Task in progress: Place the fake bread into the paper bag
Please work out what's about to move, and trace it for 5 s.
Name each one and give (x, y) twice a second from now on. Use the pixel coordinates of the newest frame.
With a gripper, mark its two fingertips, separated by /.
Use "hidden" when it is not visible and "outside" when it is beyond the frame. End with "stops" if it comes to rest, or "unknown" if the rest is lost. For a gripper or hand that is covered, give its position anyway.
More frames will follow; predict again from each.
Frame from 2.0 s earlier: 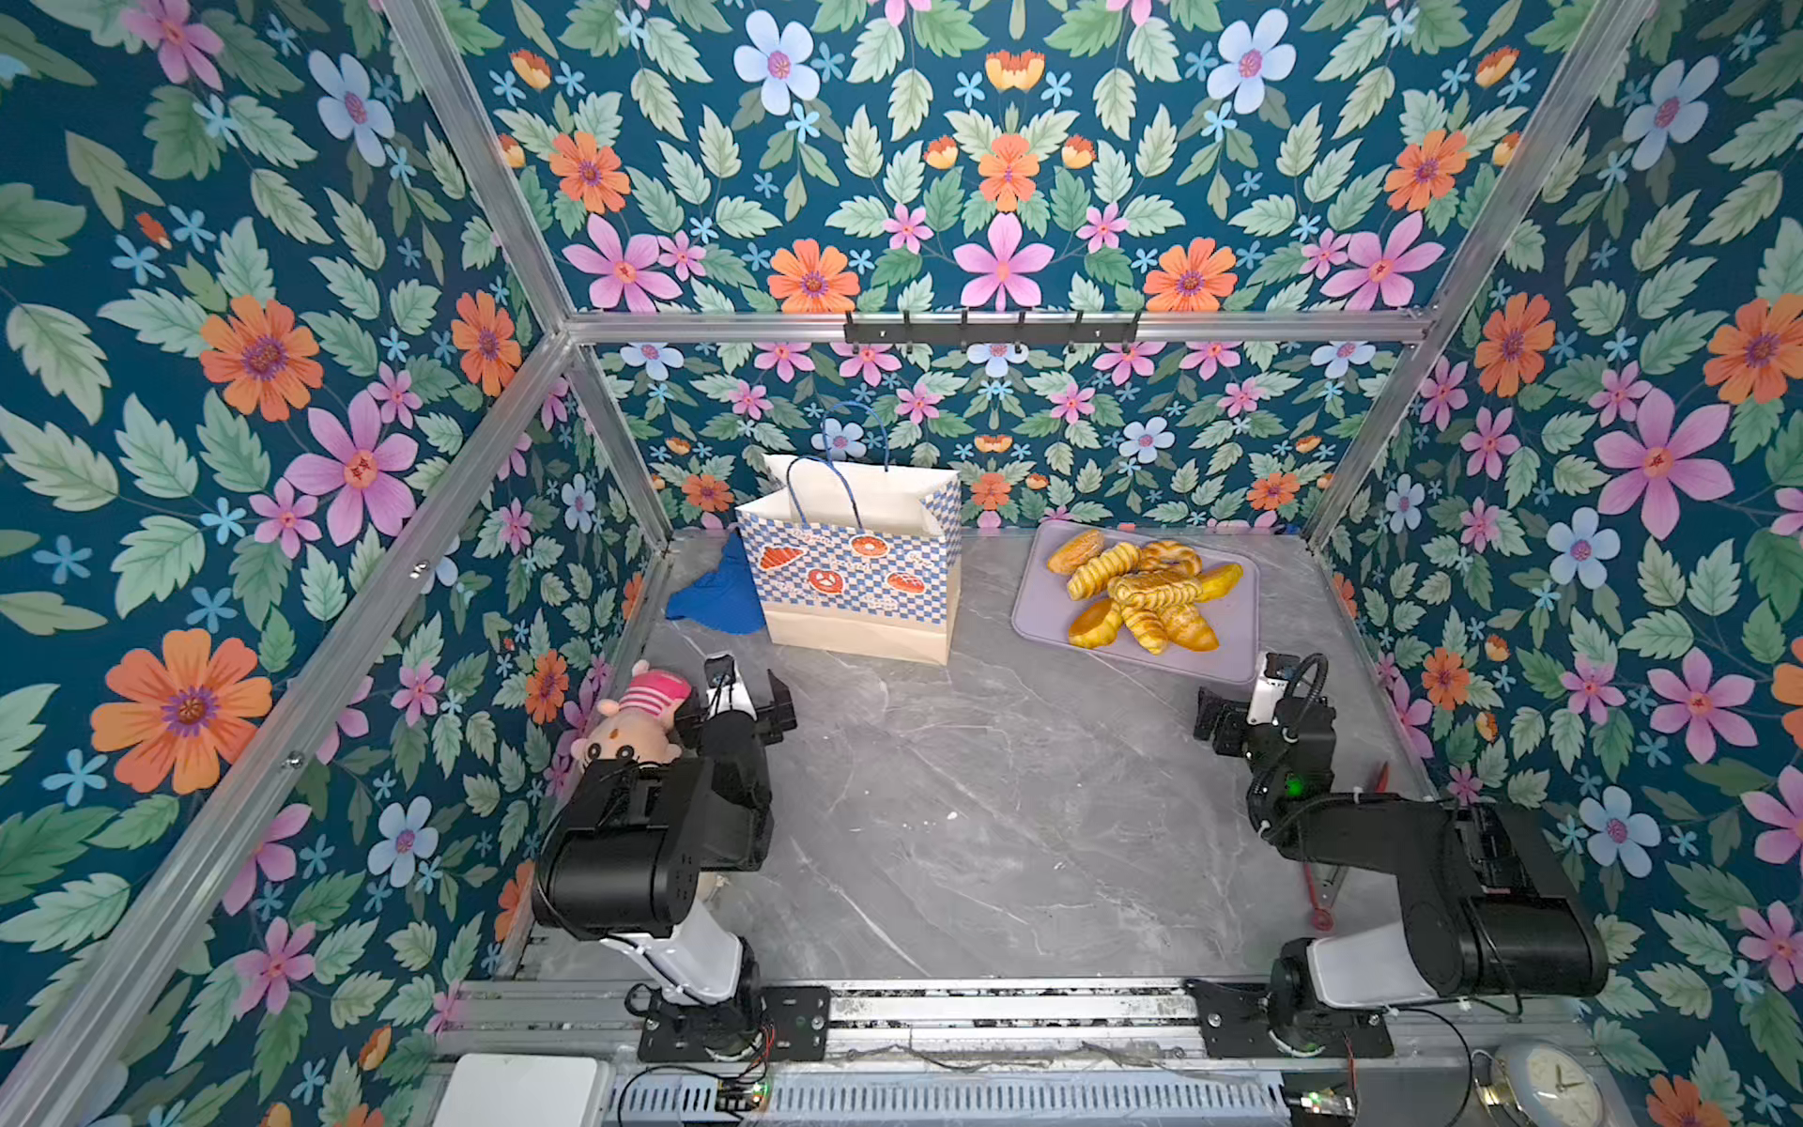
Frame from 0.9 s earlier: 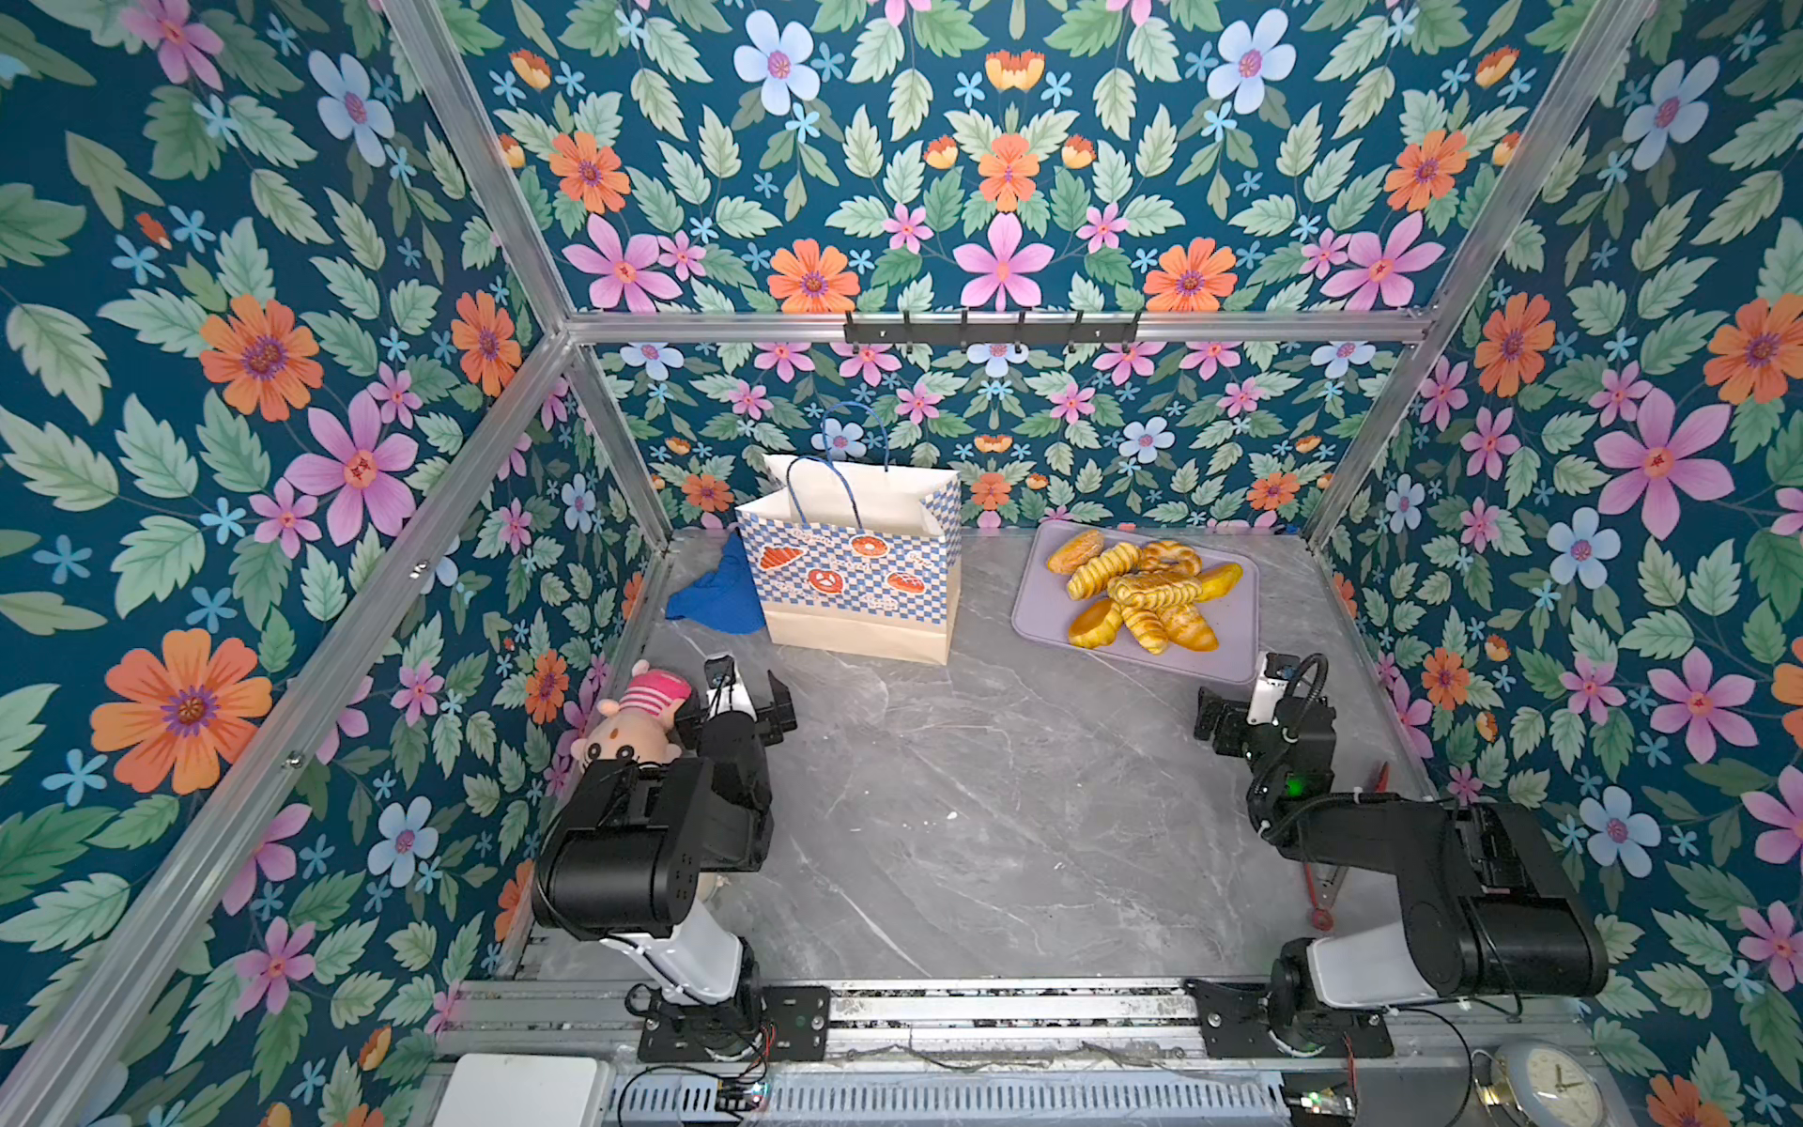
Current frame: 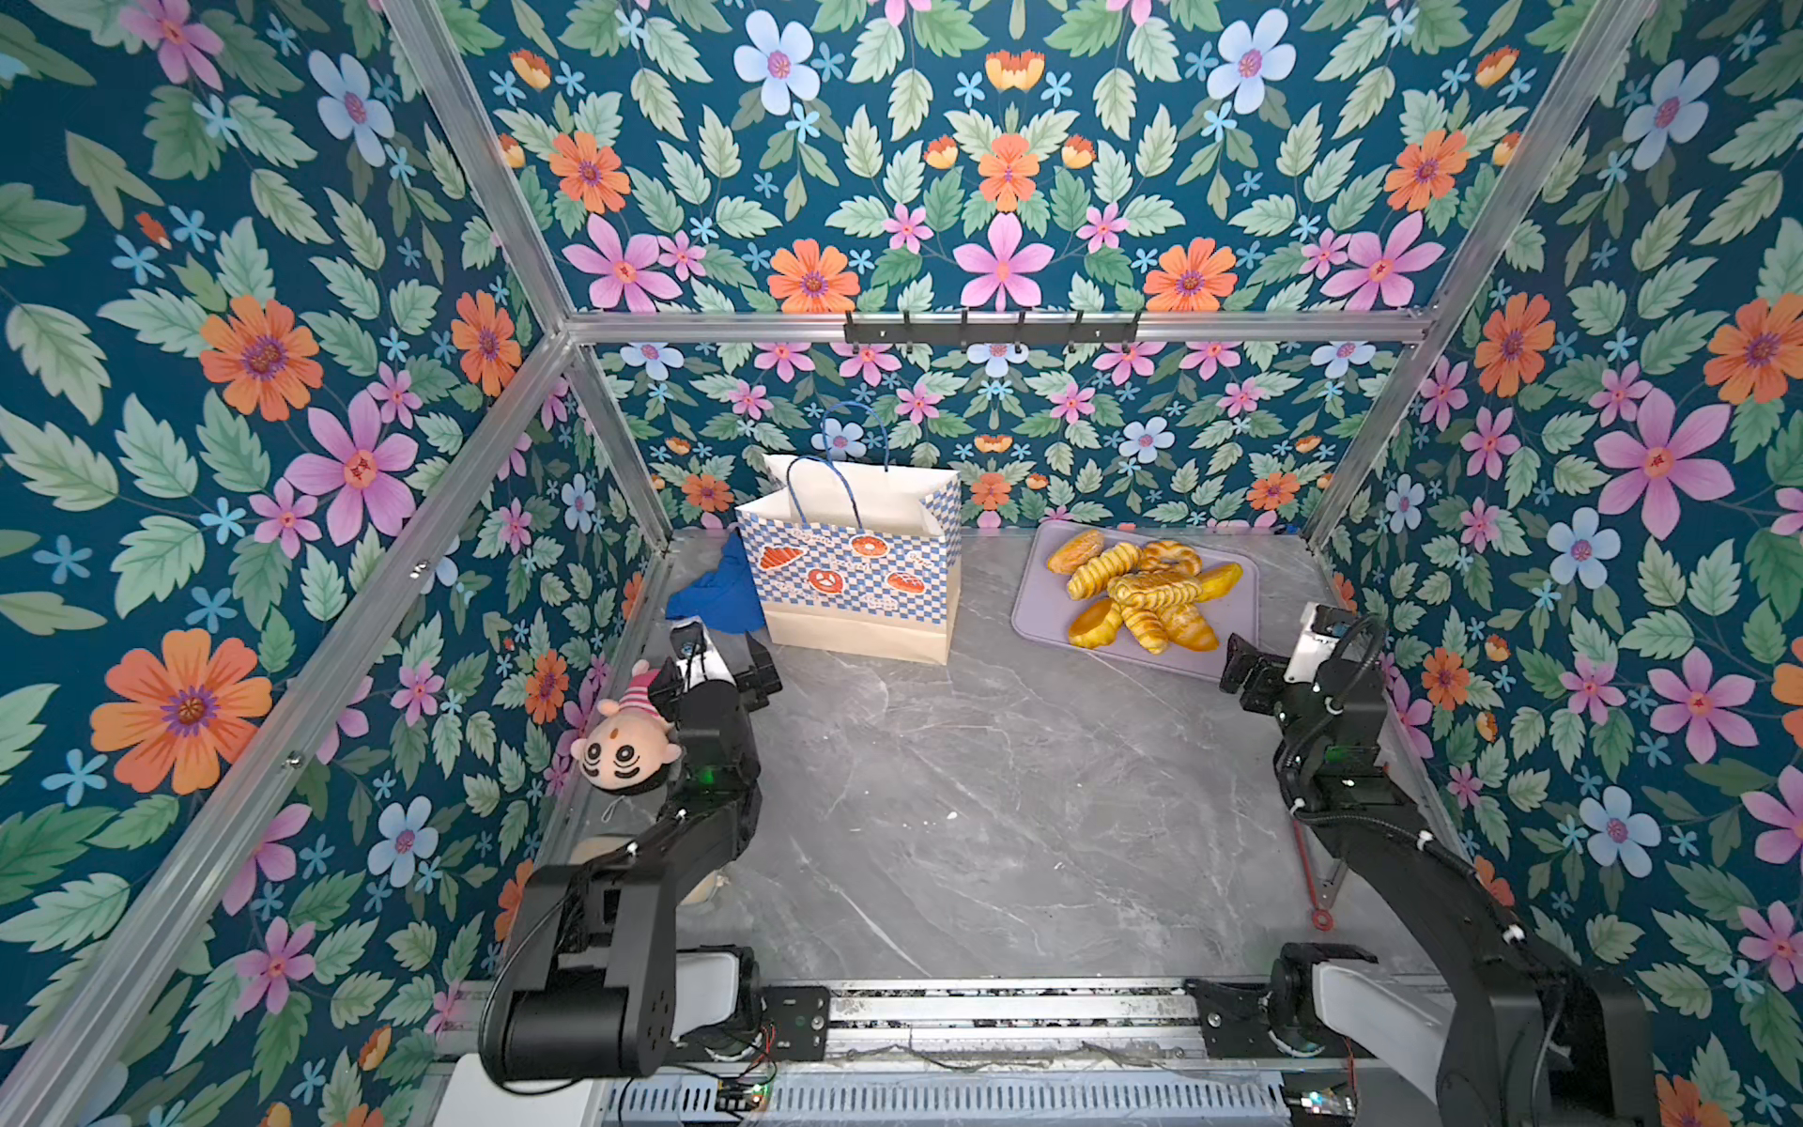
checkered paper bag: (854, 561) (854, 561) (854, 561) (854, 561) (855, 561) (858, 562) (859, 573) (838, 606) (842, 637) (854, 668) (848, 668)
left gripper: (679, 645)/(758, 640) (676, 609)/(749, 603) (712, 502)/(765, 506) (737, 476)/(780, 474) (746, 496)/(780, 489) (750, 513)/(773, 507) (752, 547)/(775, 539) (745, 594)/(767, 586) (766, 648)/(786, 640) (780, 659)/(803, 640) (738, 592)/(775, 614)
right gripper: (1228, 645)/(1296, 648) (1259, 648)/(1307, 645) (1171, 652)/(1219, 635) (1132, 655)/(1180, 633) (1129, 658)/(1176, 635) (1124, 659)/(1172, 636) (1093, 655)/(1139, 631) (1004, 649)/(1046, 617) (969, 640)/(1006, 603) (944, 628)/(975, 592) (927, 611)/(949, 575)

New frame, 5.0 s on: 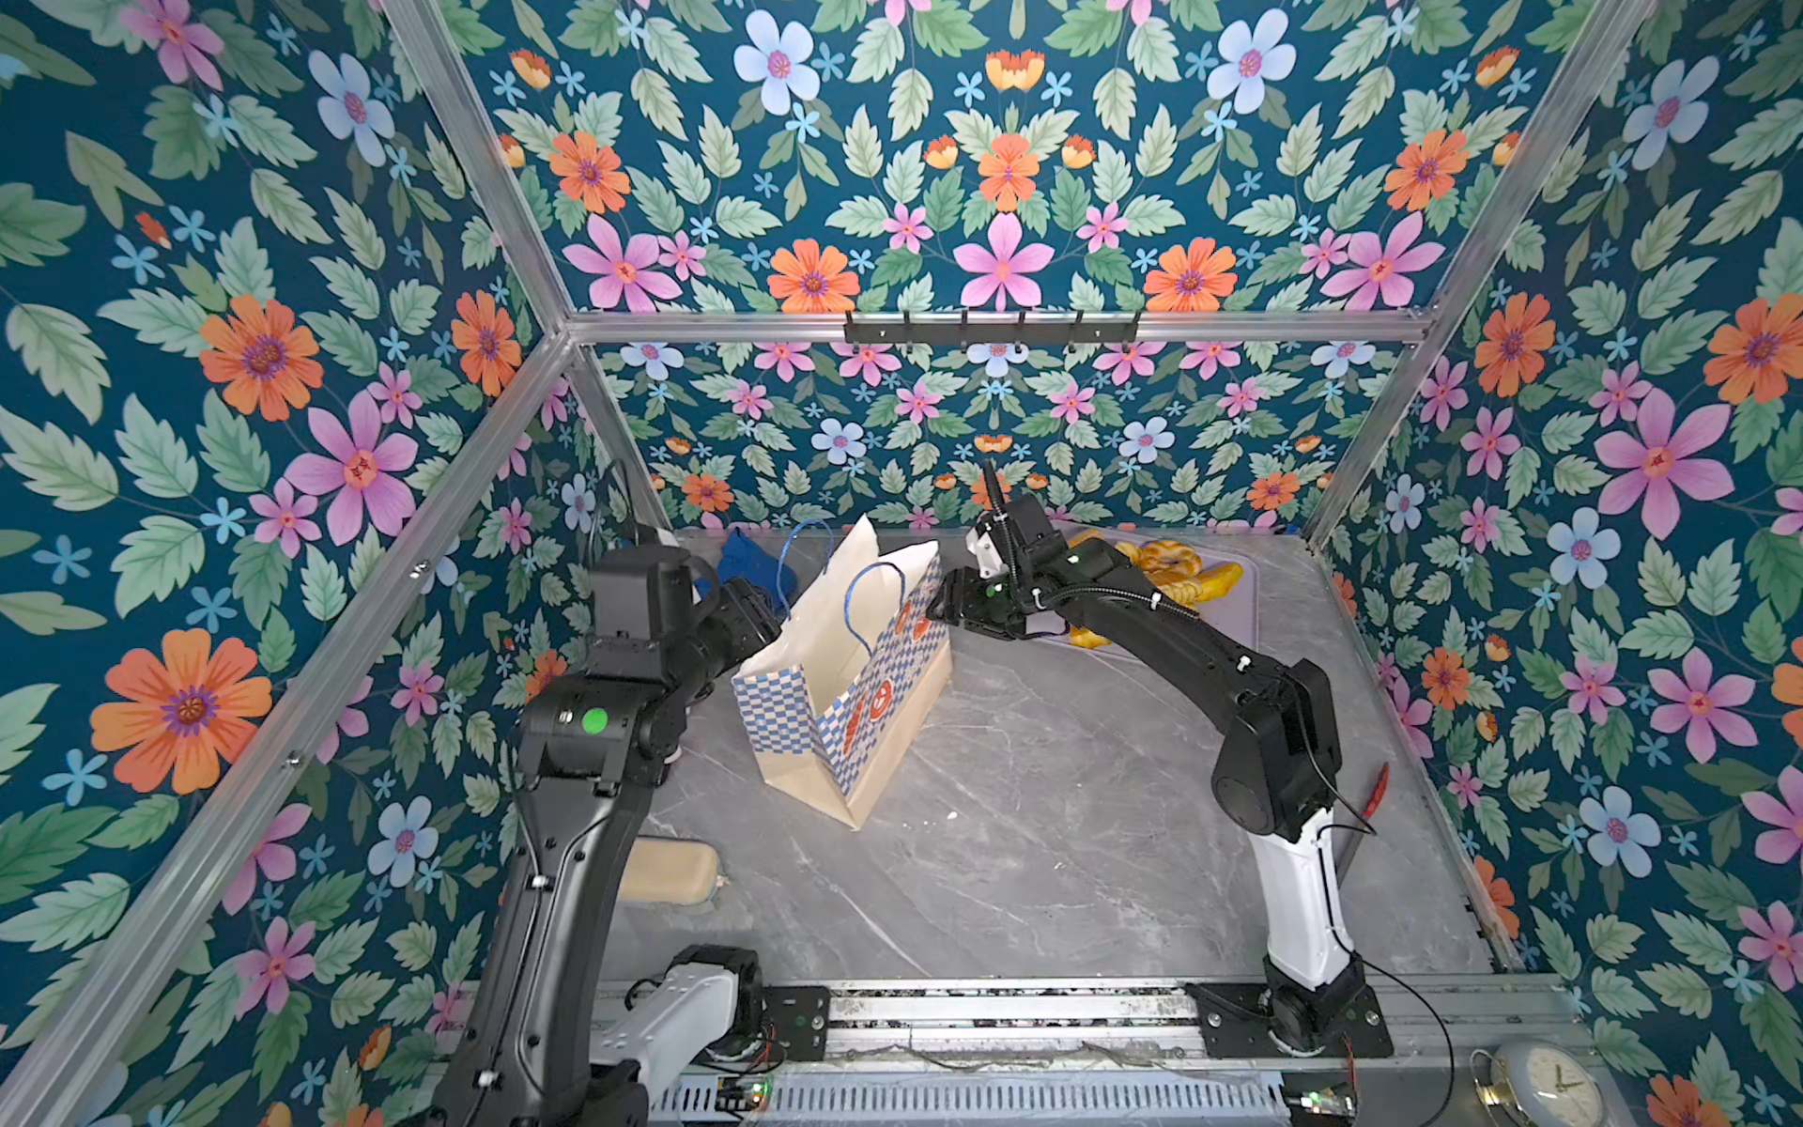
left gripper: (738, 592)/(775, 614) (743, 574)/(778, 598) (823, 572)/(854, 603) (1031, 603)/(1048, 648) (983, 592)/(1003, 637) (823, 552)/(851, 586) (978, 545)/(996, 588) (1039, 579)/(1054, 623) (1061, 608)/(1073, 646) (1056, 614)/(1065, 642) (1051, 625)/(1059, 640)
right gripper: (927, 611)/(949, 575) (1006, 599)/(1034, 564) (1180, 611)/(1214, 580) (1248, 631)/(1285, 597) (1240, 631)/(1276, 600) (1237, 637)/(1273, 606) (1241, 641)/(1278, 613) (1242, 646)/(1277, 617) (1244, 653)/(1272, 628) (1248, 665)/(1262, 648) (1242, 687)/(1254, 671)

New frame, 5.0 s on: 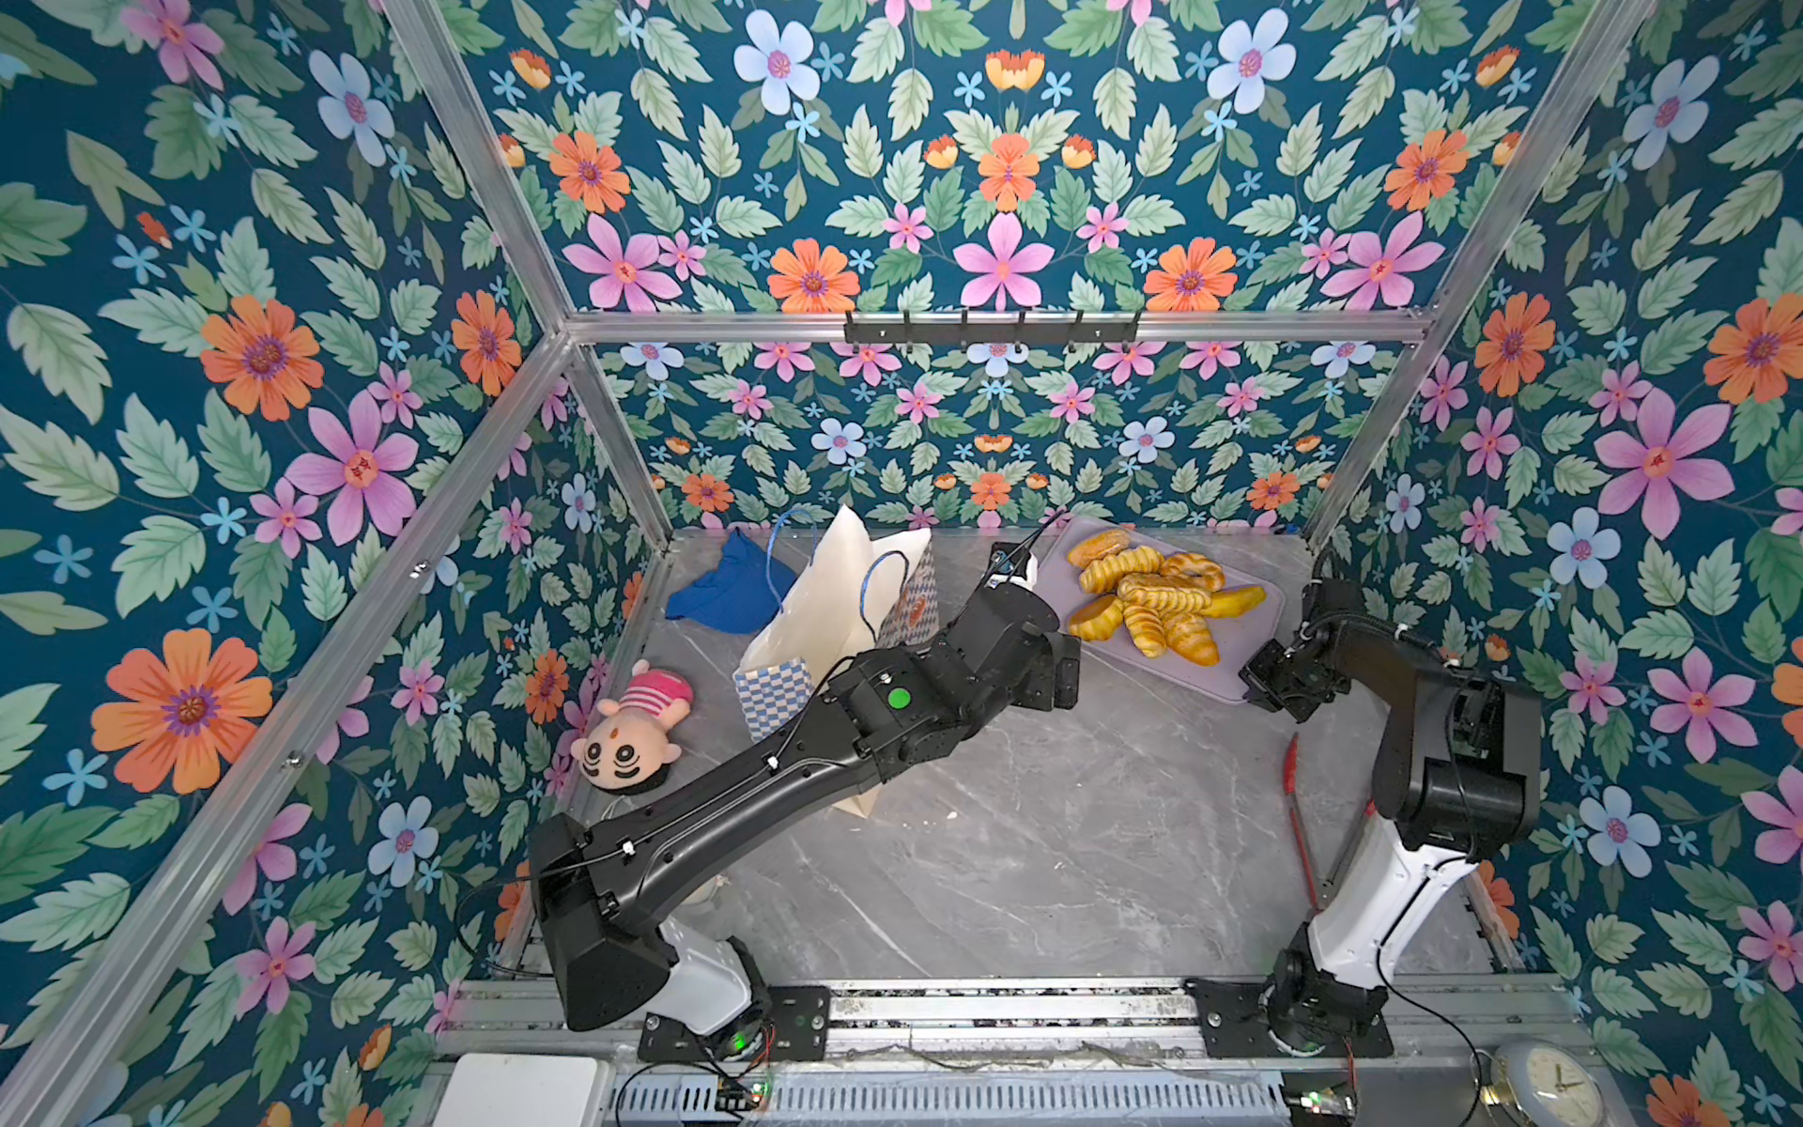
lilac tray: (1152, 606) (1130, 642) (1090, 676) (1081, 686) (1072, 695) stops
ring-shaped bread: (1189, 575) (1166, 611) (1118, 631) (1112, 640) (1105, 648) stops
twisted golden bread: (1166, 597) (1138, 634) (1107, 665) (1098, 675) (1088, 686) stops
oval bread bun: (1099, 547) (1073, 578) hidden hidden hidden (992, 648) stops
ridged bread roll: (1118, 566) (1093, 600) (1051, 637) (1041, 647) (1032, 657) stops
glazed orange bread: (1096, 614) (1068, 651) (1025, 696) (1021, 709) (1016, 722) stops
long ridged bread roll: (1144, 623) (1113, 659) (1073, 696) (1070, 706) (1066, 717) stops
croissant: (1189, 634) (1161, 676) (1124, 704) (1120, 714) (1117, 723) stops
smooth yellow bread: (1228, 603) (1209, 642) (1163, 656) (1157, 665) (1150, 673) stops
left gripper: (1051, 625)/(1059, 640) (1040, 648)/(1048, 662) (1031, 642)/(1048, 665) (946, 609)/(968, 632) (860, 575)/(888, 599) (775, 541)/(808, 566) (775, 567)/(811, 580) (772, 586)/(803, 594) (768, 600)/(789, 606) stops
right gripper: (1242, 687)/(1254, 671) (1209, 730)/(1220, 716) (1180, 755)/(1192, 738) (1184, 751)/(1201, 729) (1188, 748)/(1210, 719) (1192, 744)/(1220, 710) (1188, 736)/(1222, 704) (1189, 724)/(1226, 692) (1193, 710)/(1232, 677) (1224, 719)/(1266, 687) (1261, 745)/(1311, 719)

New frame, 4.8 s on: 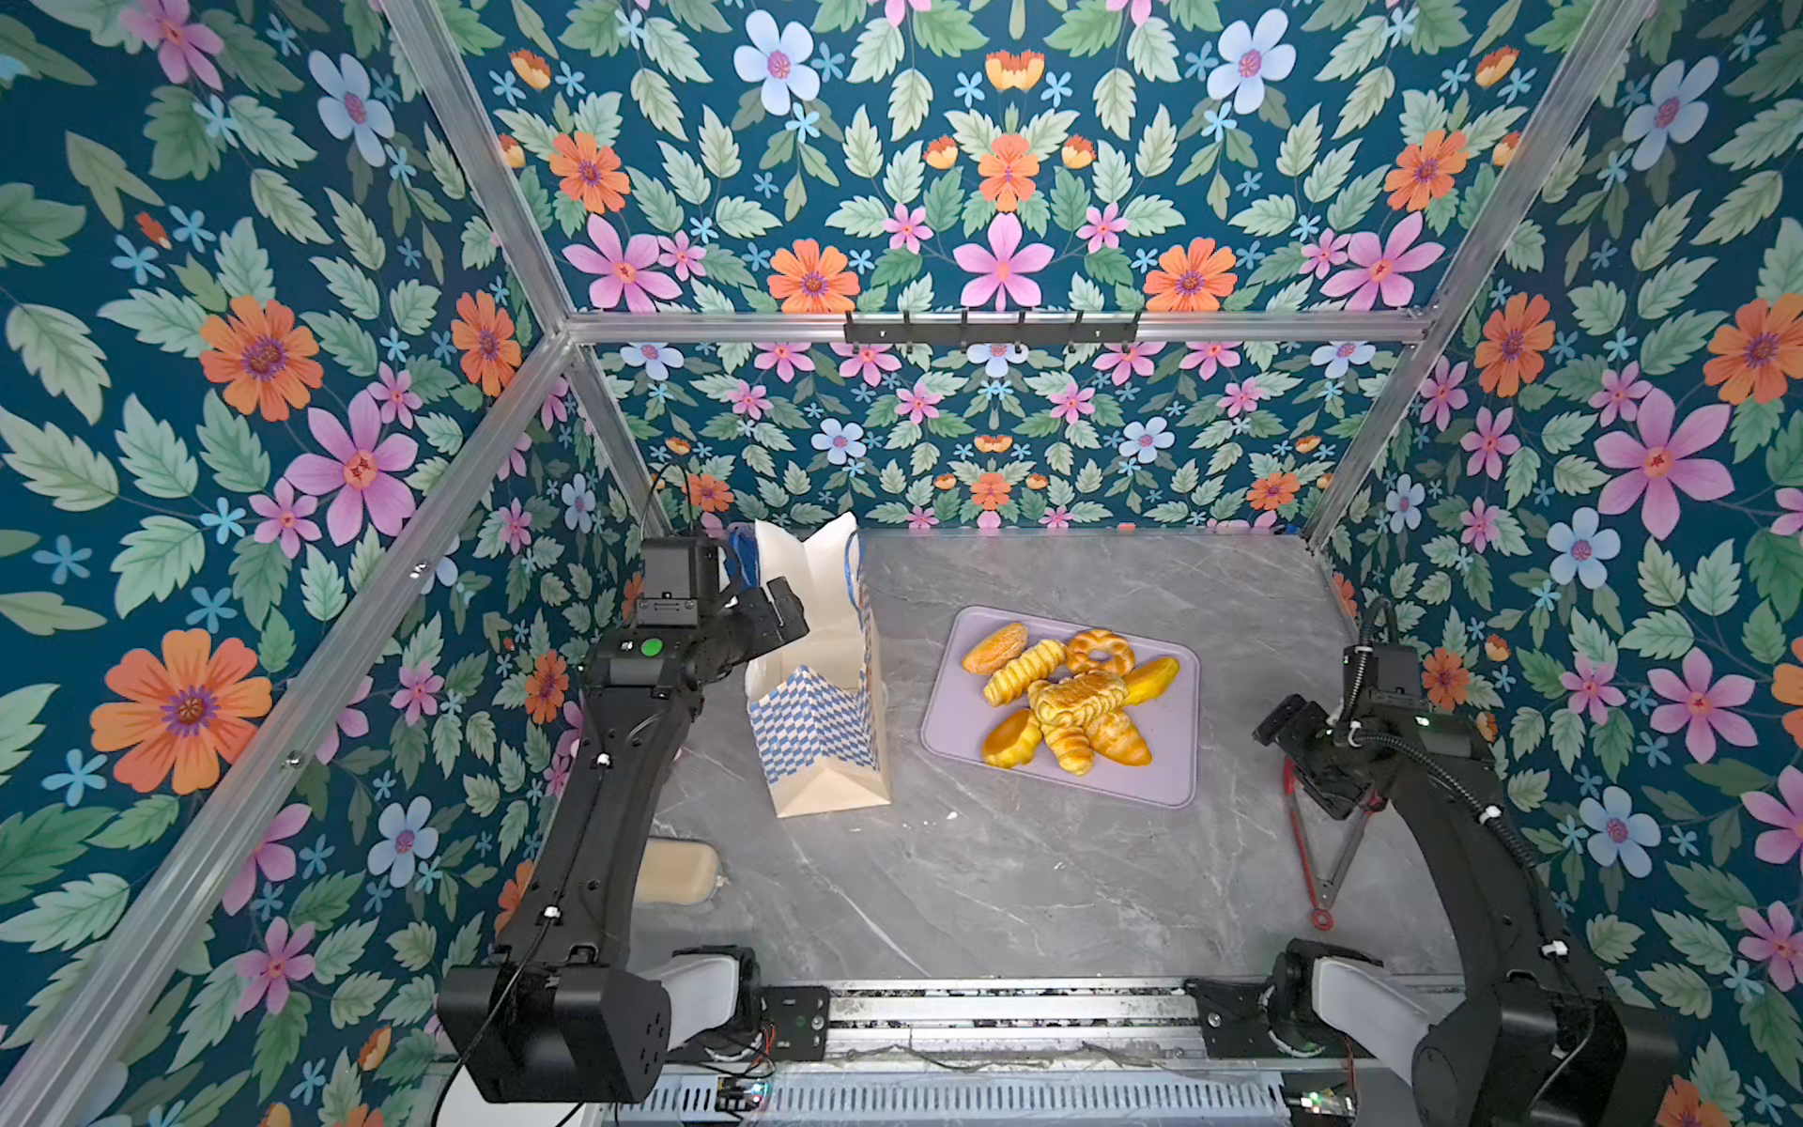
red tongs: (1330, 831) (1330, 831) (1330, 831) (1318, 833) (1313, 834) (1309, 832) (1302, 813) (1294, 786) (1287, 754) (1281, 733) (1281, 730)
right gripper: (1257, 735)/(1302, 704) (1269, 763)/(1331, 748) (1273, 784)/(1348, 782) (1256, 764)/(1333, 789) (1265, 762)/(1343, 798) (1258, 795)/(1337, 835) (1253, 797)/(1323, 834) (1257, 779)/(1313, 808) (1256, 753)/(1305, 775) (1241, 730)/(1306, 755) (1232, 722)/(1311, 752)

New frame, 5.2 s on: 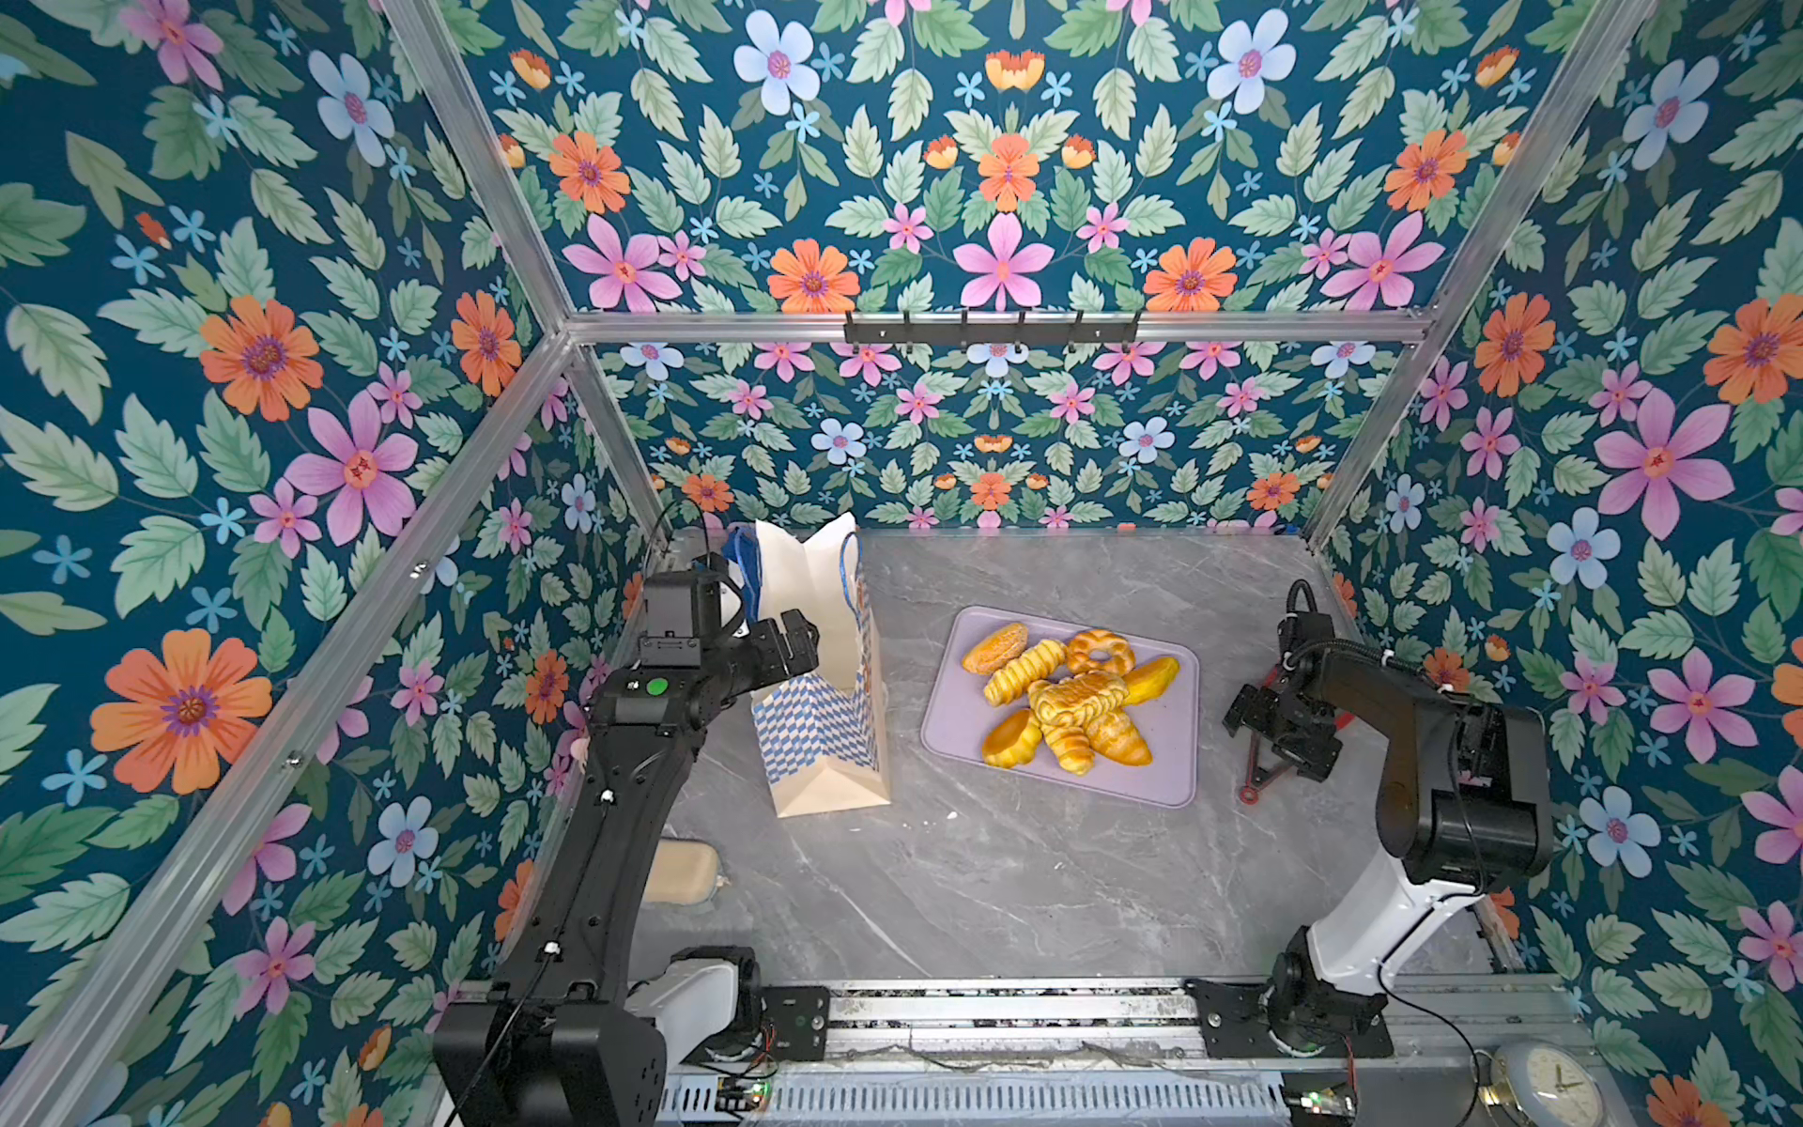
red tongs: (1282, 730) (1282, 734) (1300, 713) (1282, 698) (1210, 671) (1193, 711) (1159, 739) (1144, 748) (1130, 744) (1120, 734) (1113, 730)
right gripper: (1231, 721)/(1313, 752) (1250, 733)/(1306, 755) (1265, 722)/(1309, 735) (1259, 700)/(1294, 698) (1190, 676)/(1224, 665) (1173, 714)/(1207, 702) (1141, 742)/(1177, 728) (1129, 755)/(1167, 735) (1113, 751)/(1158, 728) (1102, 743)/(1147, 720) (1095, 739)/(1138, 717)

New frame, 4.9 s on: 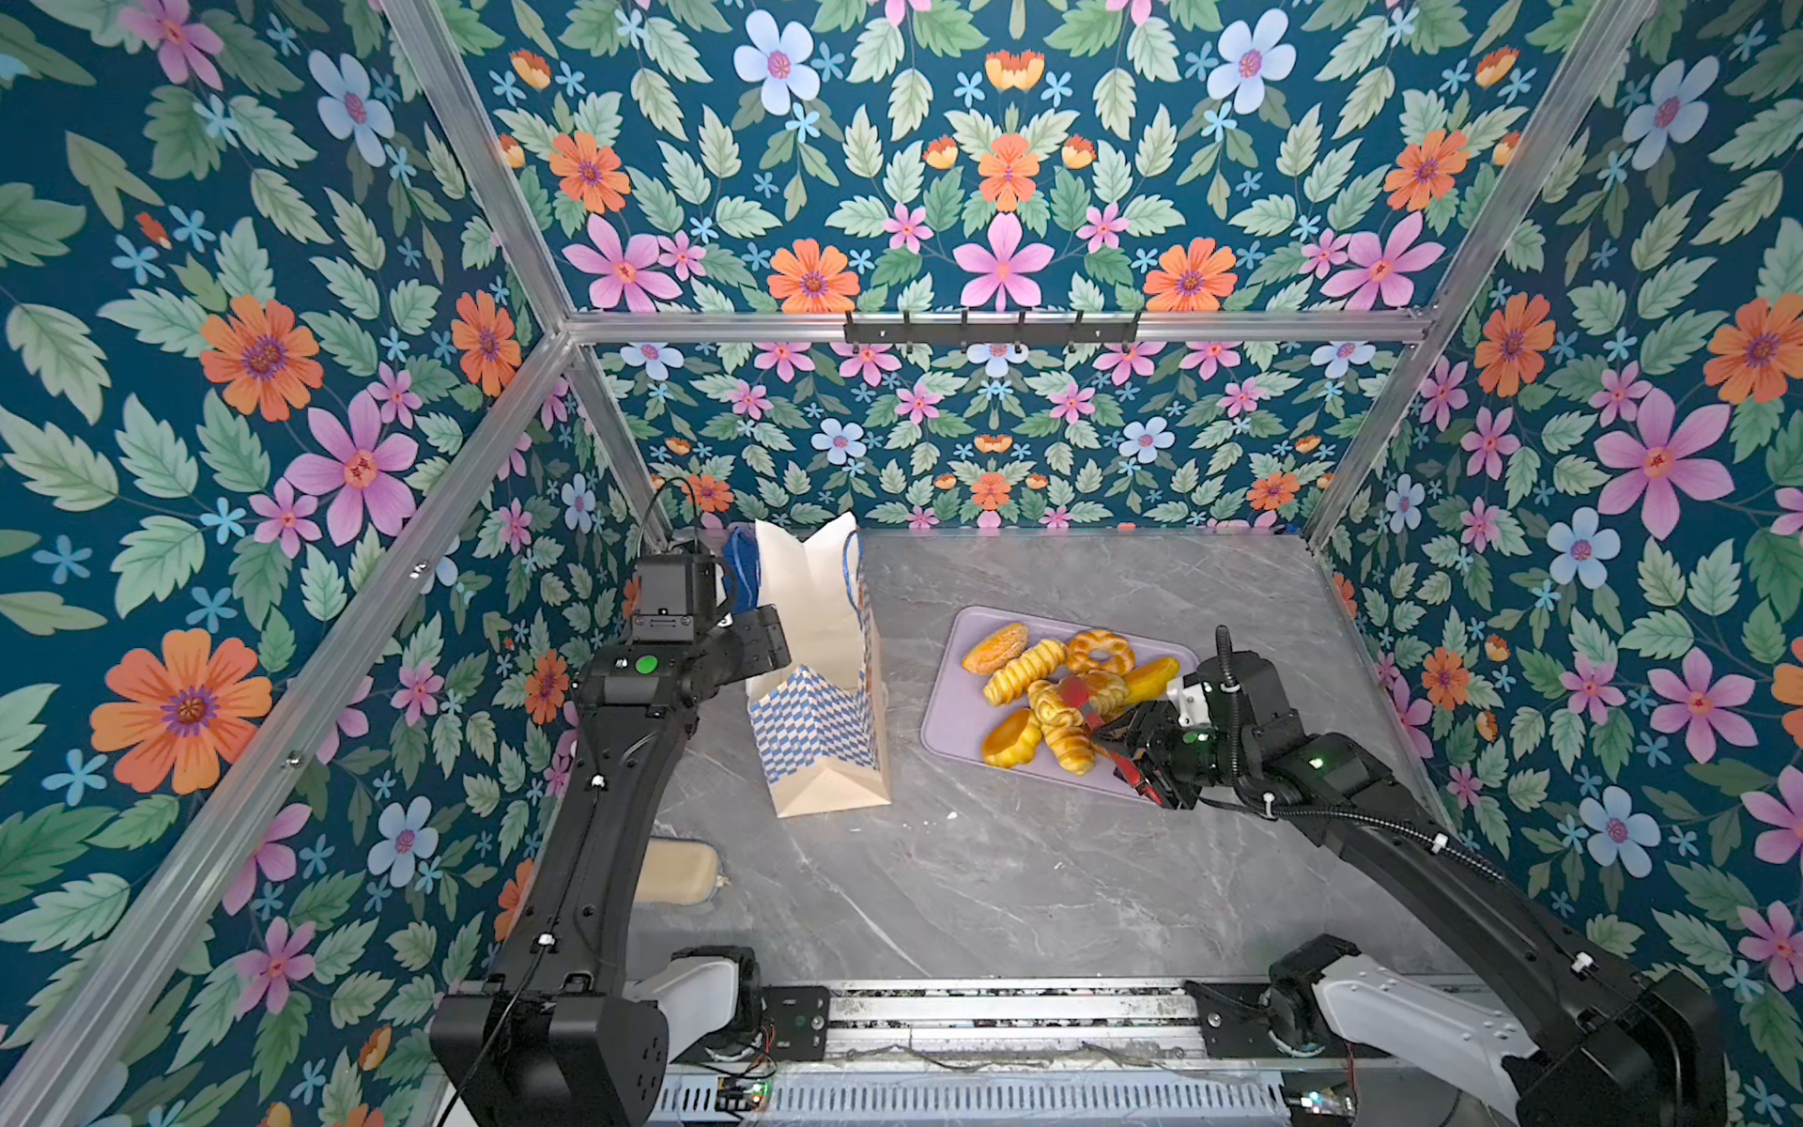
red tongs: (1113, 730) (1116, 730) (1129, 683) (1036, 609) (944, 567) (909, 588) (886, 610) (908, 628) (918, 637) (906, 617) (899, 606)
twisted golden bread: (1085, 690) (1085, 685) (1085, 618) (970, 526) (864, 479) (835, 513) (817, 546) (843, 569) (859, 589) (819, 636) (794, 665)
right gripper: (1093, 738)/(1138, 716) (1101, 741)/(1135, 724) (1119, 697)/(1151, 682) (1037, 629)/(1065, 612) (951, 590)/(977, 571) (914, 608)/(940, 590) (887, 625)/(912, 608) (900, 640)/(925, 621) (901, 648)/(933, 620) (891, 636)/(925, 606) (885, 628)/(921, 597)

